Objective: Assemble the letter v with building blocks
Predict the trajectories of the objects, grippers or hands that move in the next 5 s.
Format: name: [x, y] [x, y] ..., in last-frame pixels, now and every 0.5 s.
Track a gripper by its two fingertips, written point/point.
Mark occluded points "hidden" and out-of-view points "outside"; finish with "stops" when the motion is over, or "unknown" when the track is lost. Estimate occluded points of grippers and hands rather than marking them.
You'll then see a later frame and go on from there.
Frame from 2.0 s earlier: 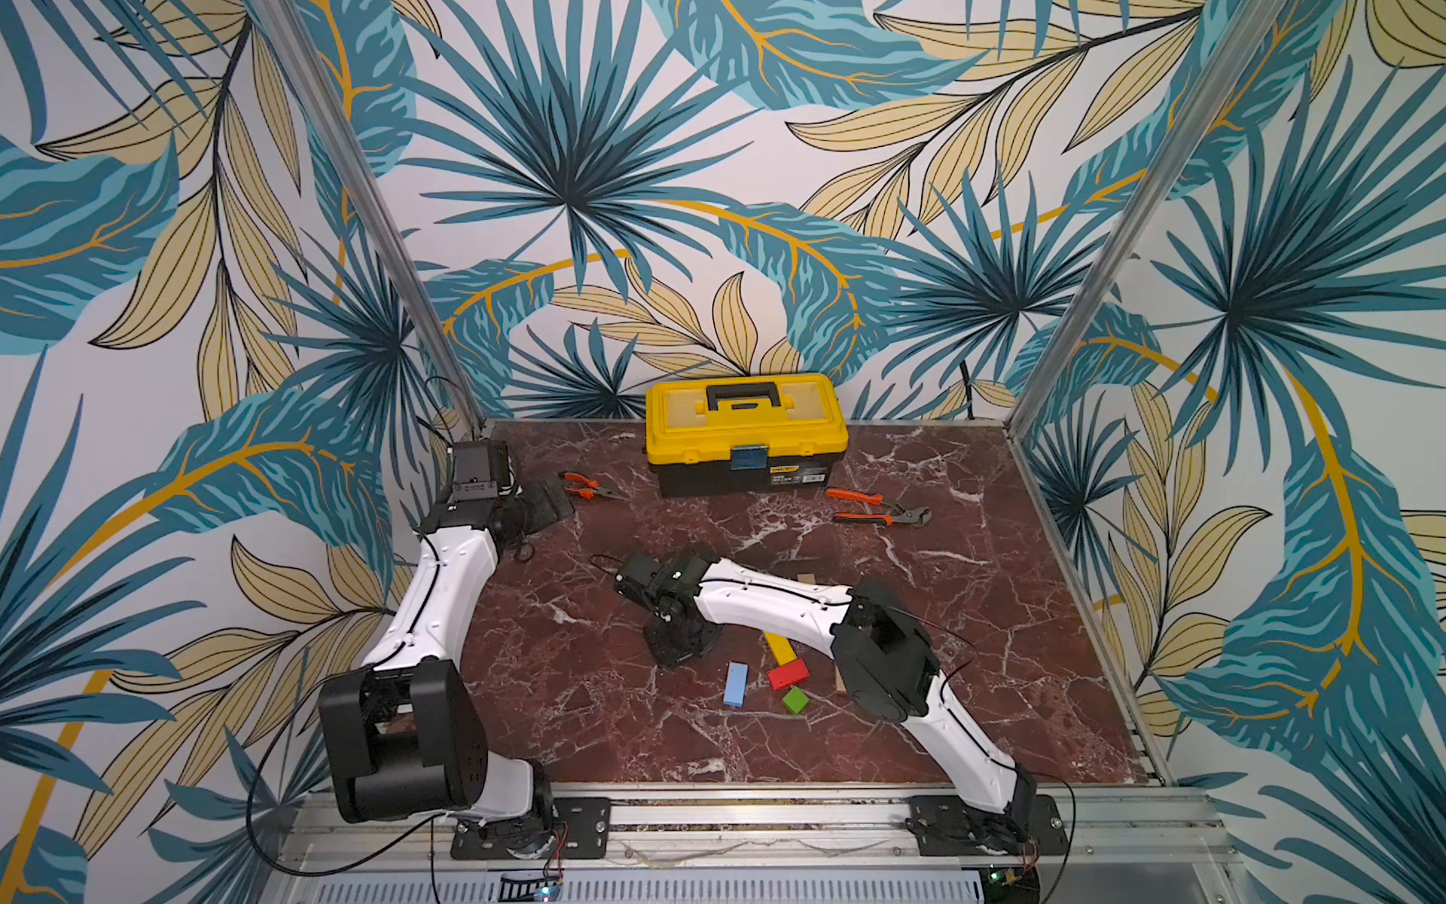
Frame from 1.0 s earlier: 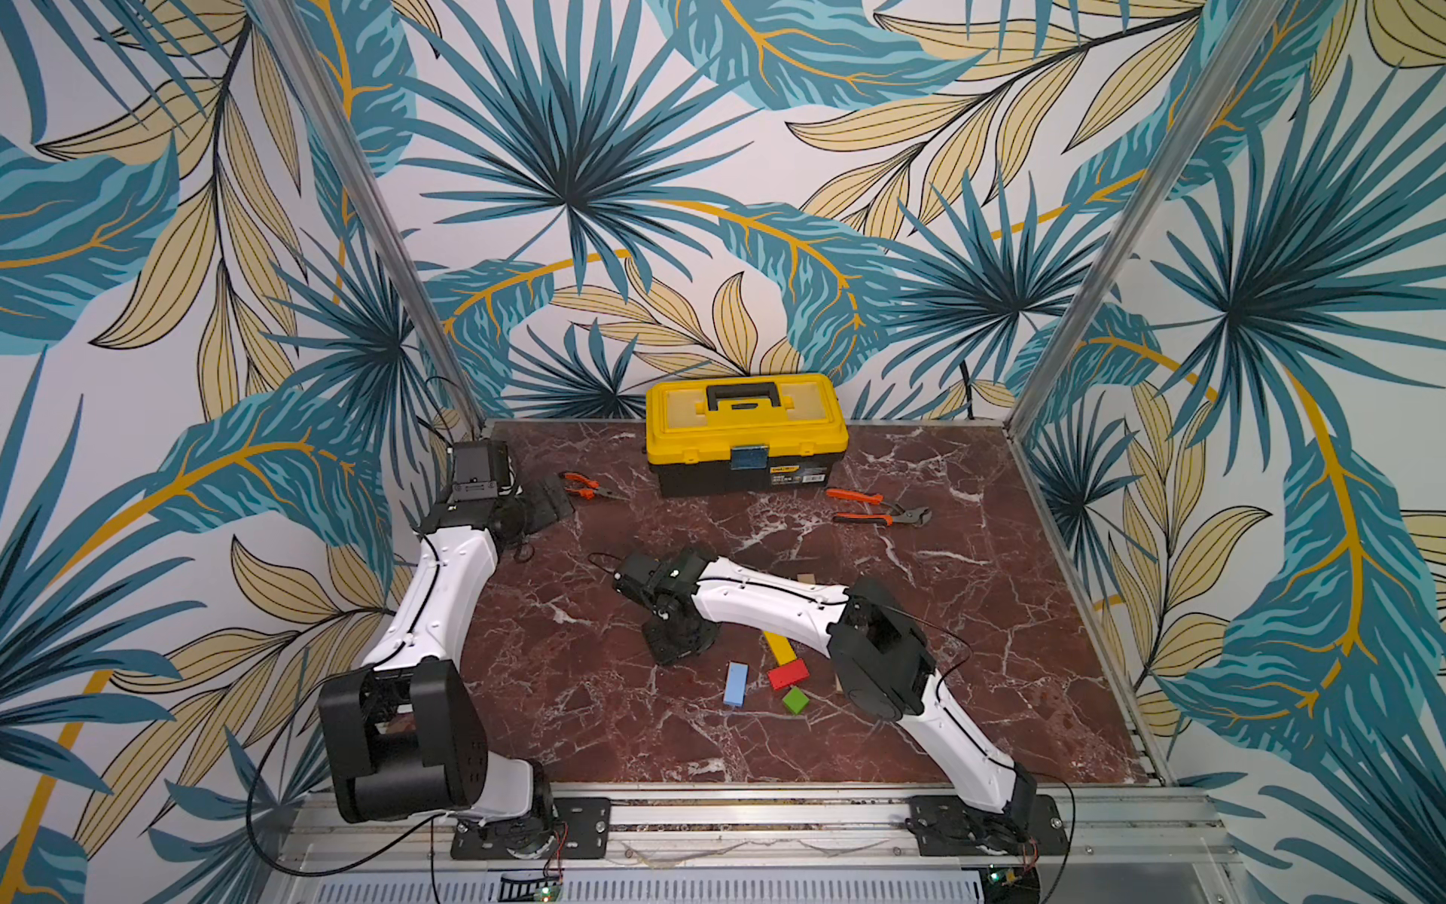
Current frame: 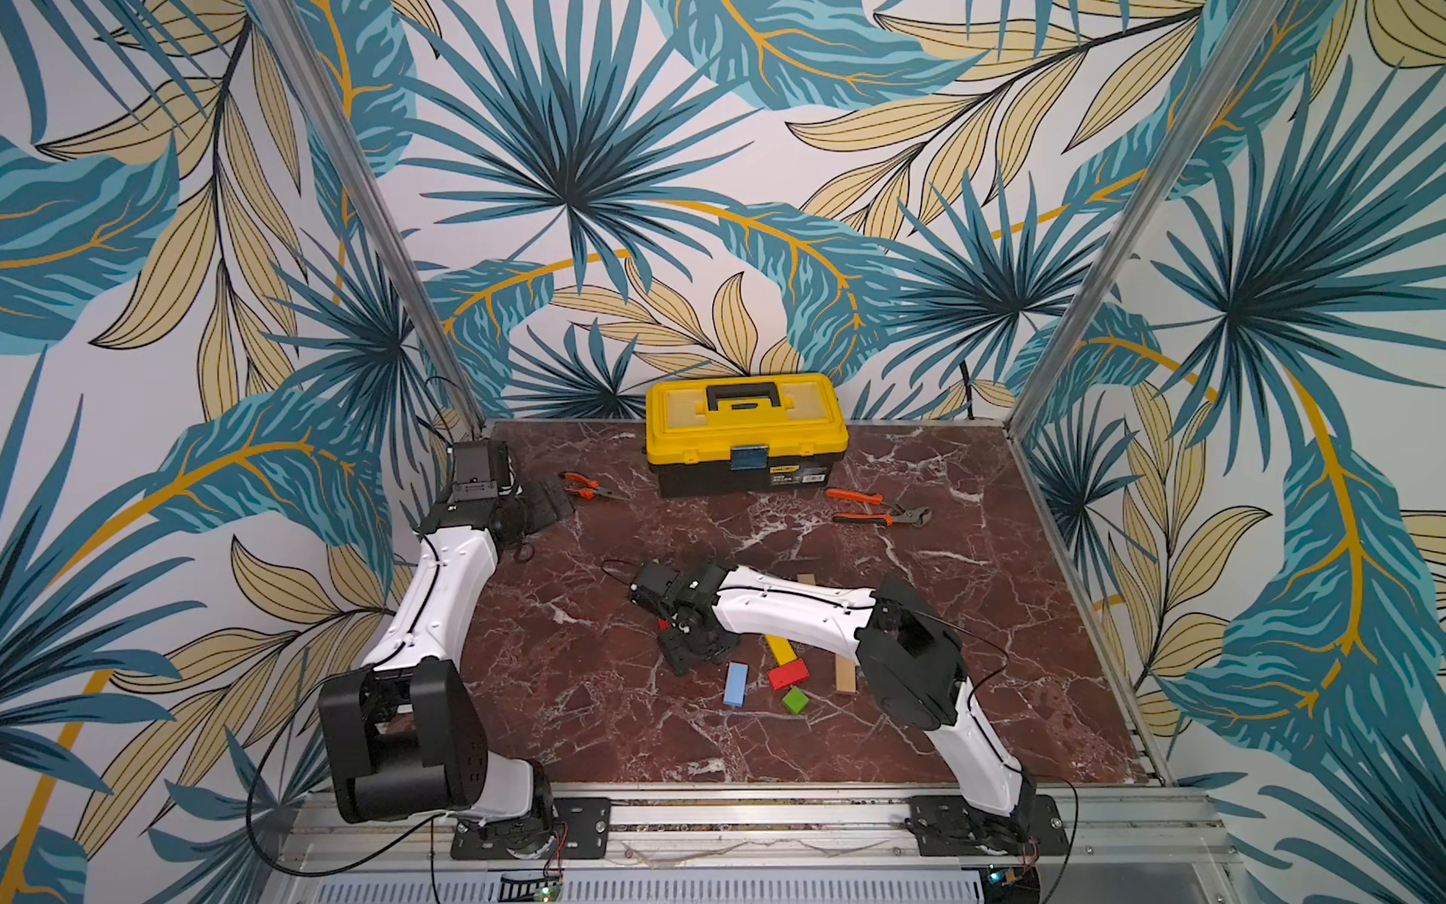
robot's left gripper: [512, 524]/[564, 496] [512, 523]/[564, 496] [512, 523]/[564, 496] [511, 523]/[563, 496] [511, 523]/[563, 496] [509, 520]/[561, 492] [513, 515]/[566, 488] [529, 511]/[583, 487] [530, 510]/[584, 487] [532, 511]/[586, 487] [557, 496]/[612, 479]
robot's right gripper: [679, 664]/[713, 645] [677, 664]/[705, 648] [667, 666]/[692, 652] [670, 661]/[688, 650] [671, 657]/[686, 648] [667, 661]/[696, 645] [694, 672]/[733, 651] [709, 713]/[749, 693] [702, 718]/[742, 699] stops

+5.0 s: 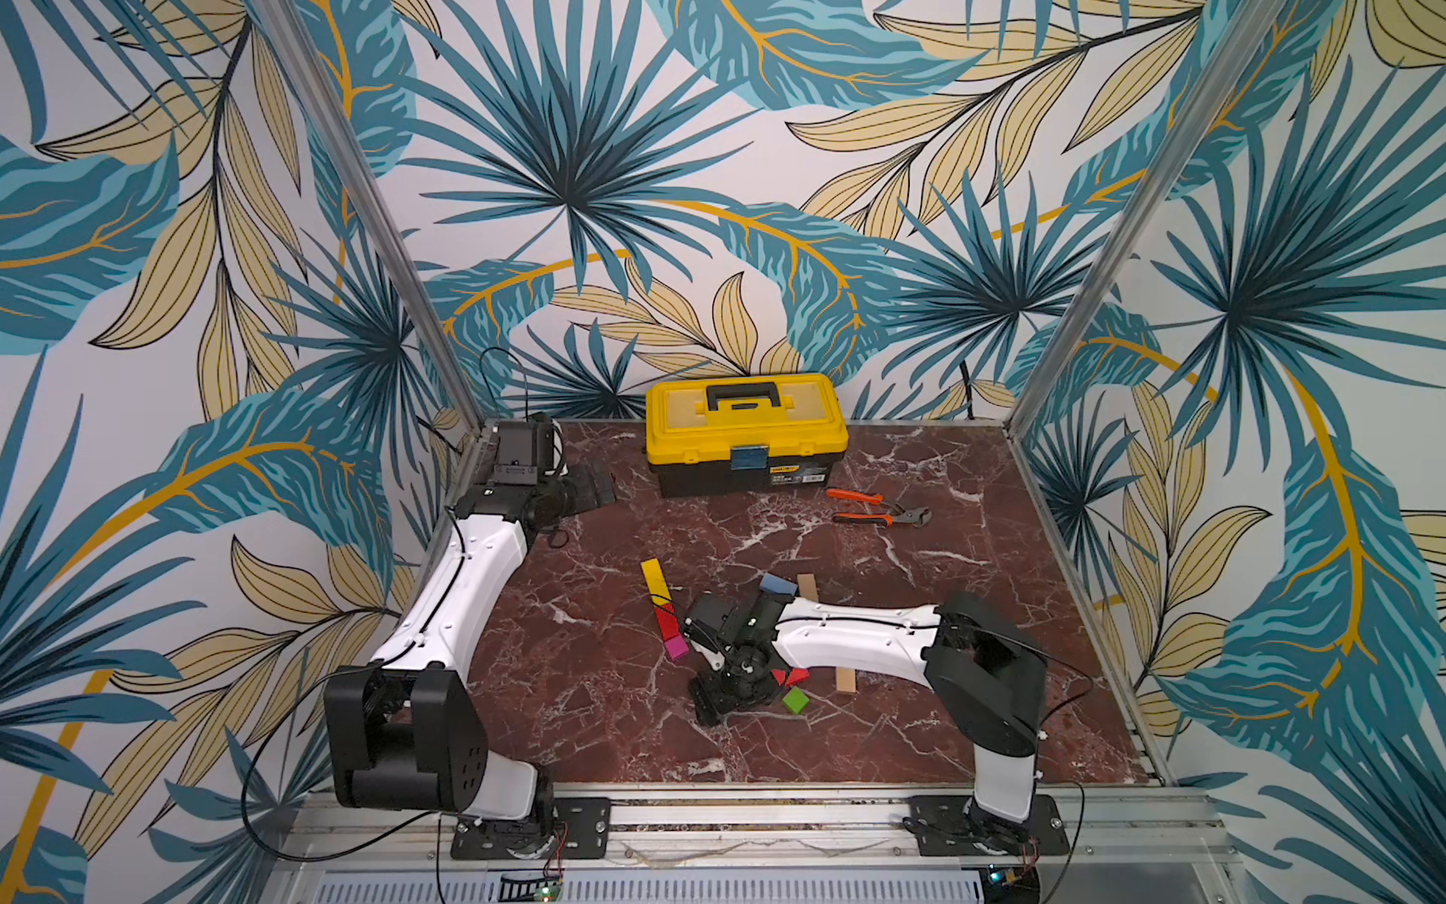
robot's left gripper: [557, 496]/[612, 479] [590, 490]/[650, 486] [673, 541]/[729, 563] [706, 615]/[756, 648] [714, 660]/[760, 691] [706, 671]/[748, 699] [713, 676]/[736, 691] [715, 674]/[729, 685] [704, 640]/[718, 650] [707, 614]/[720, 625] [700, 618]/[712, 629]
robot's right gripper: [700, 721]/[741, 703] [716, 682]/[760, 667] [820, 580]/[873, 590] [868, 558]/[923, 577] [867, 564]/[921, 584] [865, 565]/[918, 585] [865, 566]/[918, 585] [864, 568]/[917, 588] stops

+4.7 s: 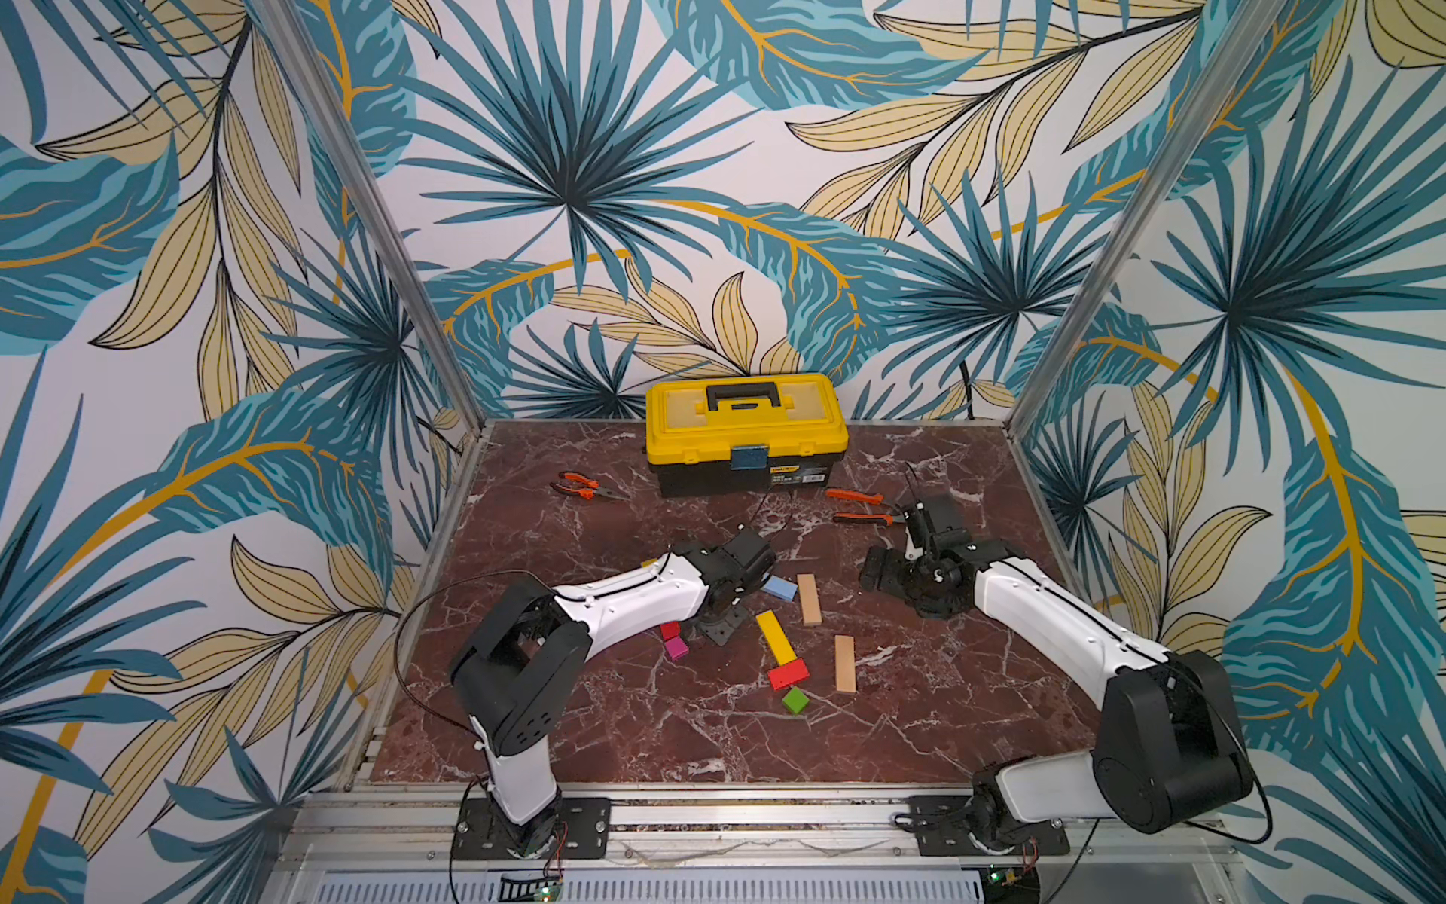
robot's left gripper: [702, 612]/[715, 623] [700, 619]/[711, 630] [698, 625]/[710, 636] [696, 625]/[711, 640] [691, 620]/[712, 641] [688, 617]/[712, 640] [687, 614]/[713, 640] [685, 610]/[716, 641] [684, 609]/[720, 643] [690, 611]/[727, 649] [692, 616]/[730, 654]

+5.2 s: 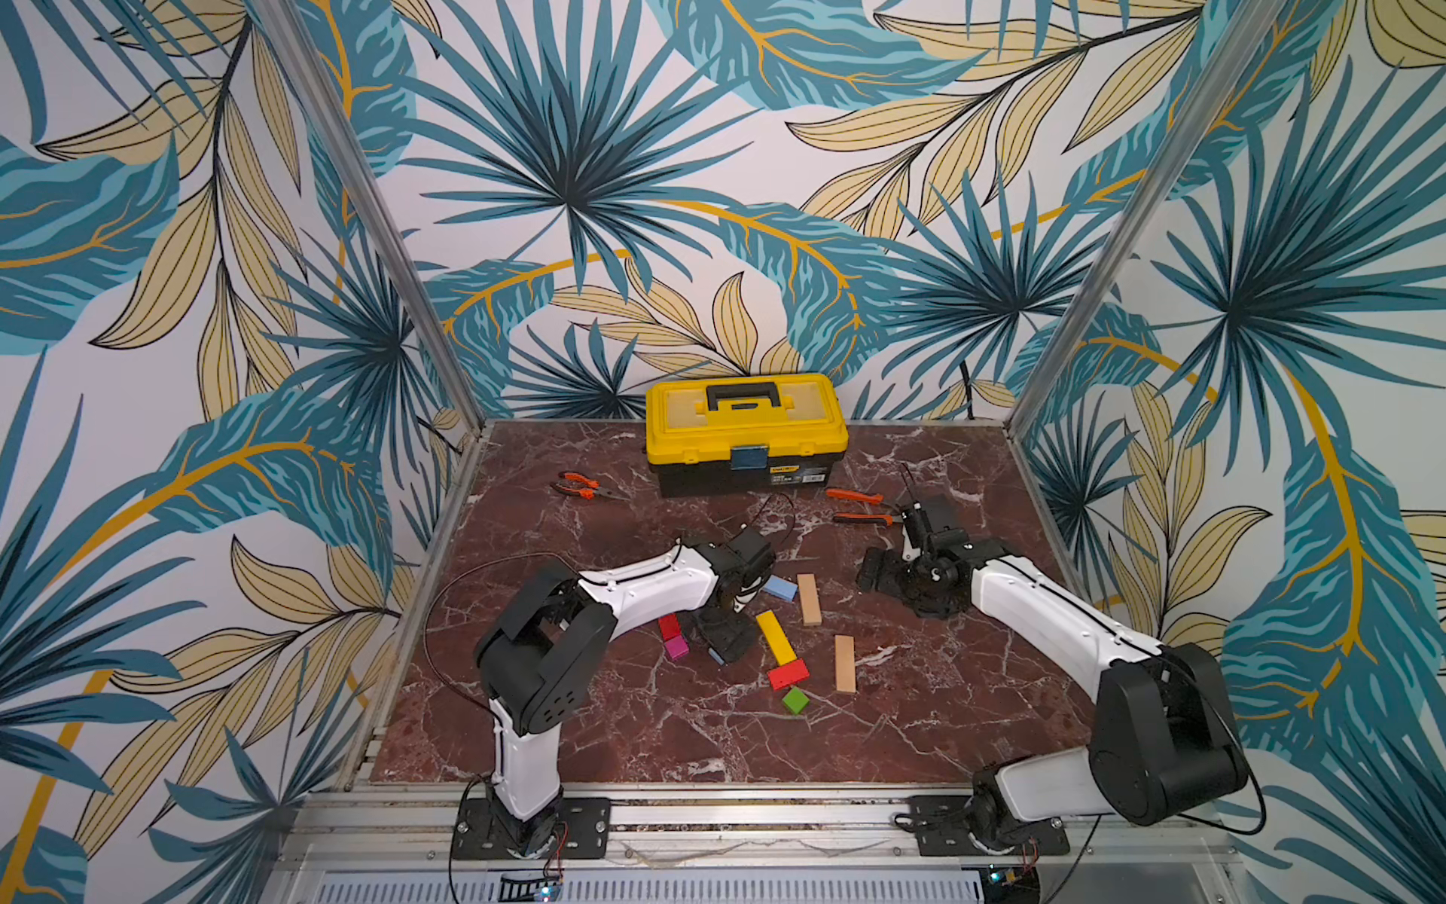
light blue block: [719, 644] [725, 644] [729, 646] [732, 645] [736, 644] [734, 642] [734, 633] [740, 638] [745, 646] [749, 658] [752, 667]
robot's left gripper: [695, 615]/[734, 653] [701, 611]/[741, 650] [703, 618]/[743, 657] [706, 612]/[746, 651] [710, 612]/[750, 651] [706, 618]/[747, 653] [702, 601]/[744, 636] [703, 600]/[745, 636] [708, 599]/[750, 636] [687, 568]/[733, 604] [649, 510]/[706, 538]
robot's right gripper: [859, 579]/[911, 599] [859, 579]/[911, 598] [860, 579]/[912, 598] [861, 581]/[914, 597] [861, 582]/[915, 597] [854, 589]/[909, 600] [797, 629]/[848, 628] [773, 627]/[817, 629] [766, 616]/[810, 620] [763, 642]/[812, 630] [741, 663]/[782, 639]

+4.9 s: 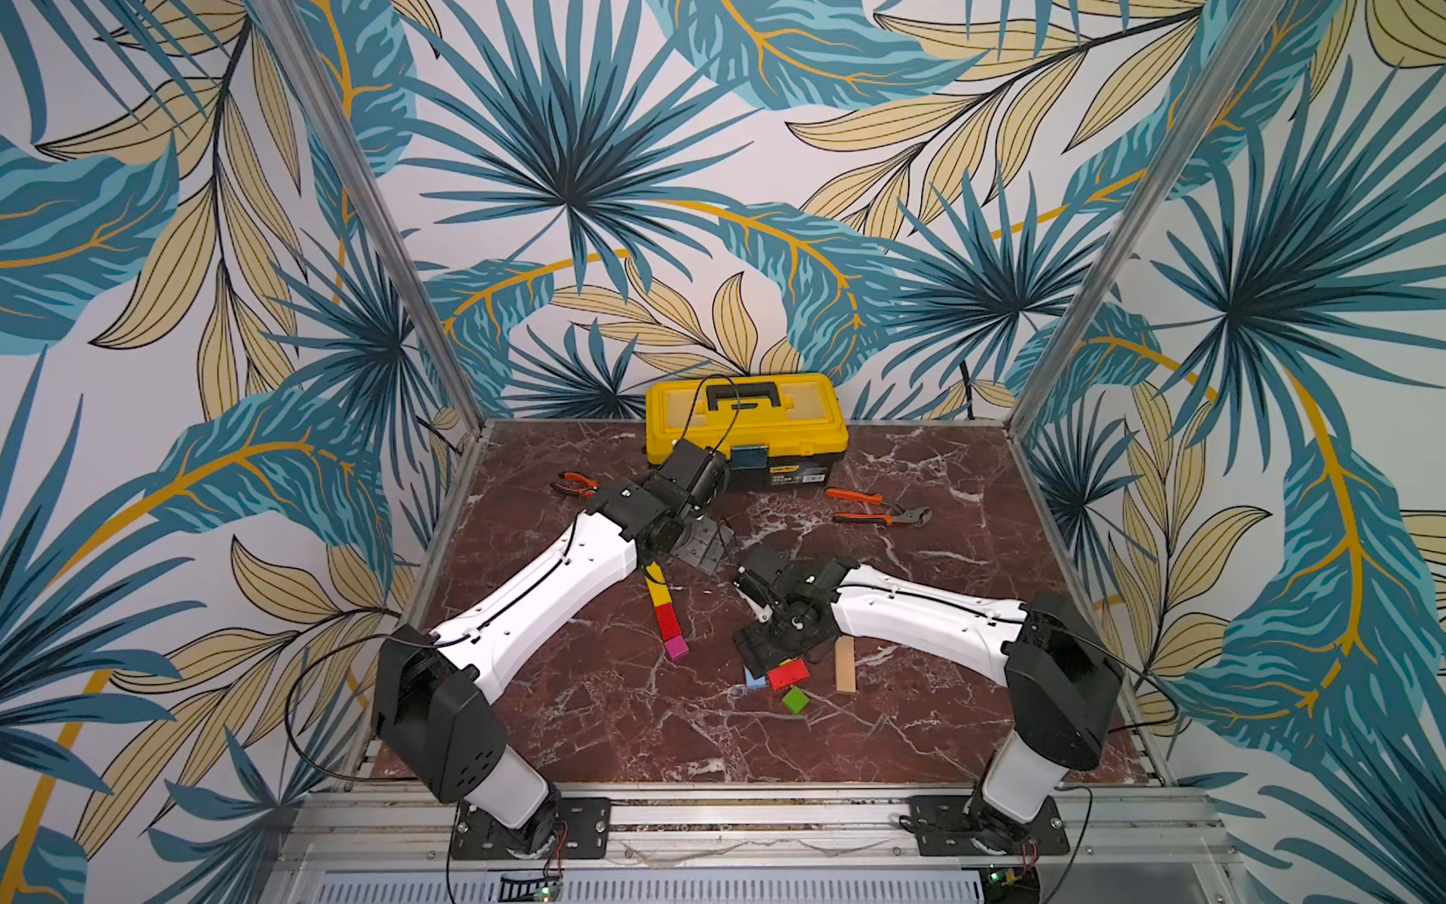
light blue block: [752, 667] hidden hidden hidden hidden hidden [723, 633] hidden hidden hidden hidden
robot's left gripper: [657, 515]/[712, 544] [615, 512]/[675, 534] [609, 517]/[670, 537] [611, 519]/[672, 539] [576, 520]/[639, 528] stops
robot's right gripper: [747, 662]/[790, 639] [745, 671]/[777, 653] [744, 681]/[774, 664] [744, 676]/[762, 666] [733, 662]/[747, 654] [718, 642]/[733, 637] [707, 636]/[730, 629] [707, 652]/[746, 641] [697, 652]/[735, 644] [687, 653]/[724, 646] [681, 654]/[717, 649]

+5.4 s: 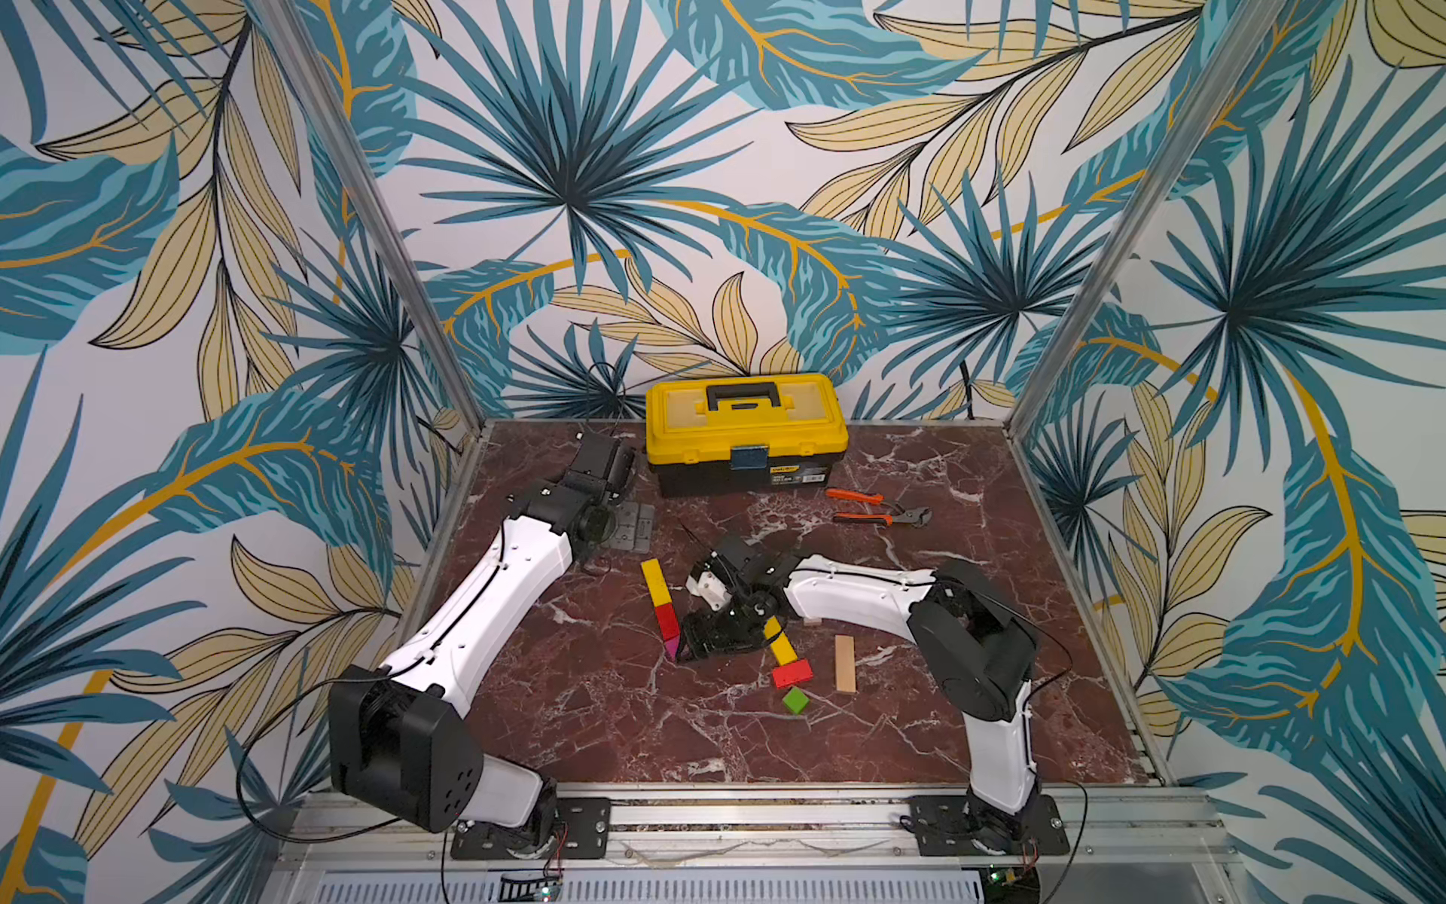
robot's right gripper: [677, 659]/[714, 654] [672, 654]/[709, 649] [686, 627]/[724, 621] [698, 624]/[736, 620] [696, 626]/[733, 621] [693, 624]/[731, 619] [688, 624]/[725, 620] [684, 627]/[722, 622] [683, 629]/[720, 623] [701, 636]/[740, 629] [684, 666]/[722, 654]

